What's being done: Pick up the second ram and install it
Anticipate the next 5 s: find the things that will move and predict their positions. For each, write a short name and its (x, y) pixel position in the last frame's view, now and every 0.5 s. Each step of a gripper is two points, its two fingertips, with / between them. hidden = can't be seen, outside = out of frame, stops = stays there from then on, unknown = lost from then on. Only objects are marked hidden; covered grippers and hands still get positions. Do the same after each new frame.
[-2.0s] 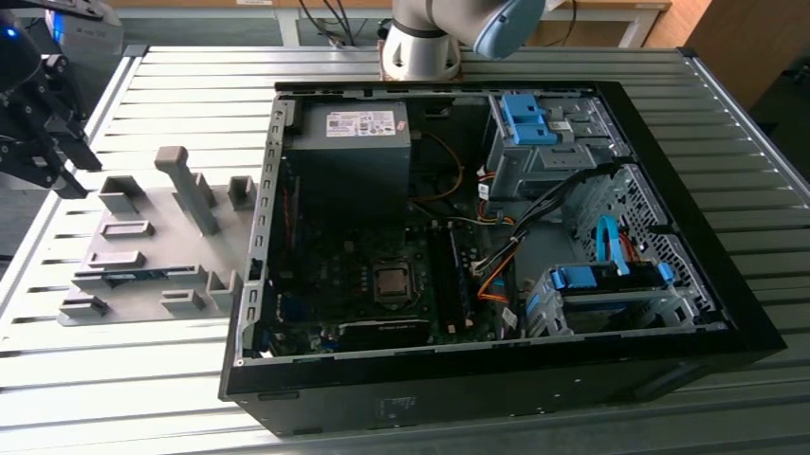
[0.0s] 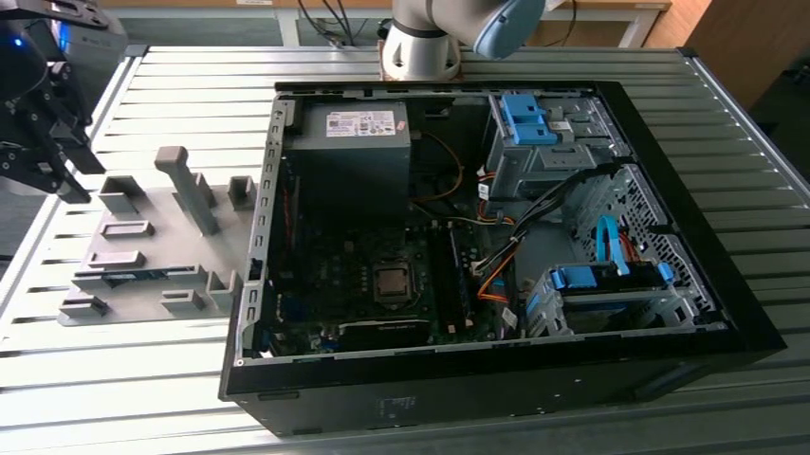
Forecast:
gripper: (92, 171)/(79, 198) (93, 174)/(80, 201) (94, 182)/(82, 209) (96, 190)/(84, 218) (99, 196)/(87, 224) (100, 204)/(88, 231) (100, 210)/(89, 238) (103, 213)/(91, 241) (106, 219)/(94, 246) stops

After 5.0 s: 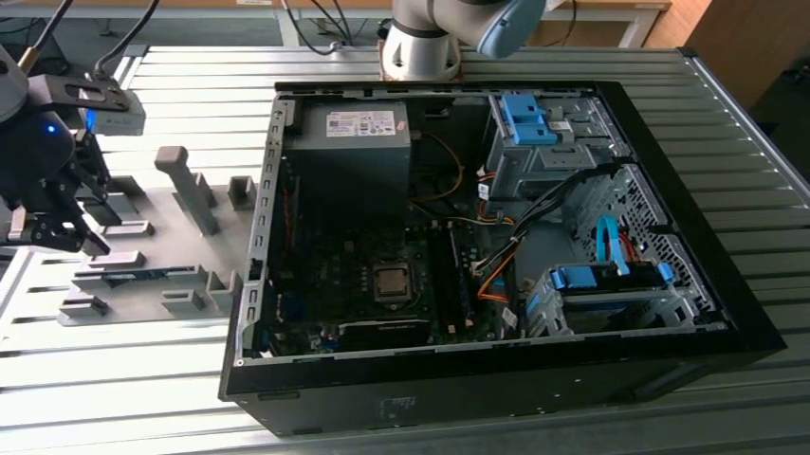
gripper: (108, 222)/(96, 249) (107, 223)/(96, 250) (108, 225)/(97, 252) (109, 226)/(98, 253) (111, 229)/(100, 256) (114, 236)/(104, 263) (116, 240)/(106, 267) stops

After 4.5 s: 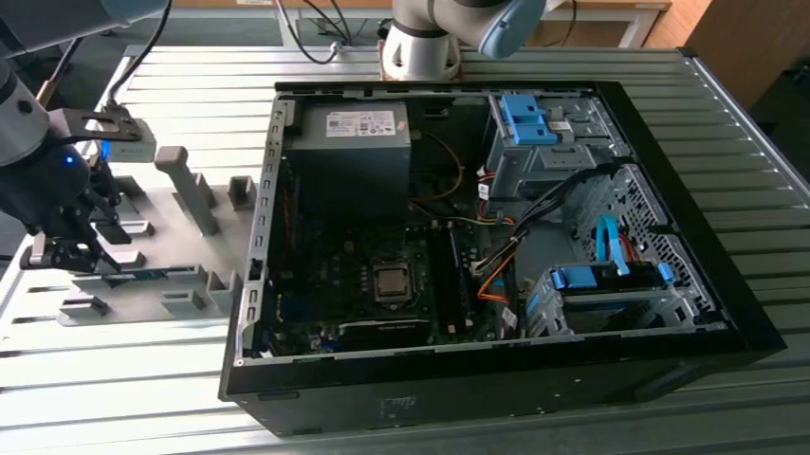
gripper: (117, 241)/(107, 268) (120, 244)/(110, 270) (123, 248)/(113, 275) (126, 251)/(117, 278) (126, 252)/(117, 279) (128, 257)/(120, 283) (130, 259)/(121, 285) (130, 263)/(123, 282) (129, 266)/(125, 280) stops

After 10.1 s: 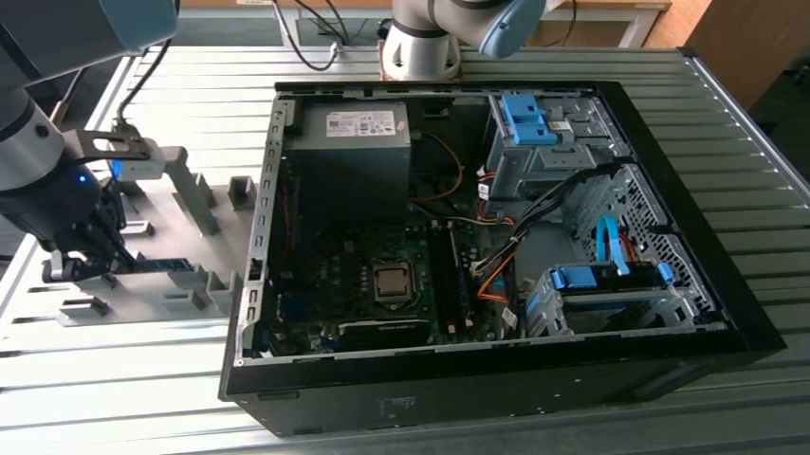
green RAM stick: (129, 267) (128, 267) (128, 266) (127, 265) (127, 264) (124, 262) (122, 260) (121, 258) (119, 257) stops
gripper: (121, 264)/(120, 267) (120, 264)/(119, 267) (120, 263)/(119, 266) (119, 262)/(118, 265) (117, 261)/(116, 264) (116, 259)/(115, 262) (115, 258)/(113, 261) (113, 256)/(112, 259) (111, 254)/(110, 257) stops

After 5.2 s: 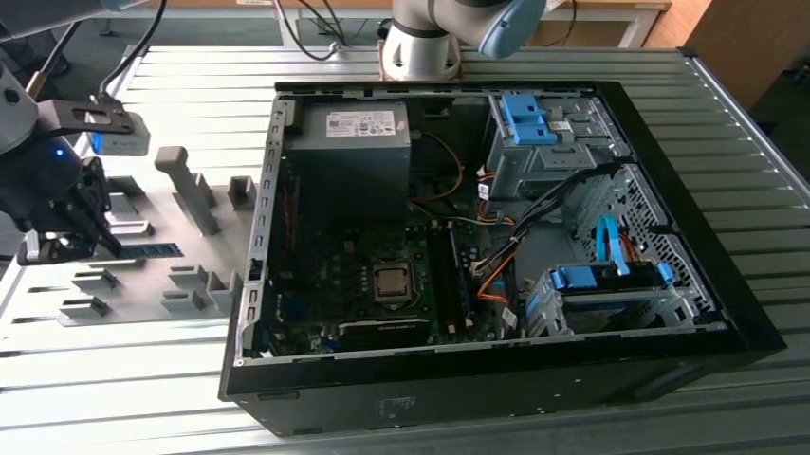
green RAM stick: (114, 253) (113, 251) (111, 250) (110, 248) (109, 246) (107, 245) (106, 244) (104, 242) (102, 240) stops
gripper: (108, 250)/(107, 253) (107, 249)/(105, 252) (104, 246)/(103, 249) (103, 245)/(102, 248) (102, 244)/(101, 247) (101, 242)/(99, 246) (99, 241)/(98, 244) (98, 240)/(97, 243) (97, 238)/(96, 241) (95, 236)/(94, 239) (92, 233)/(91, 236)

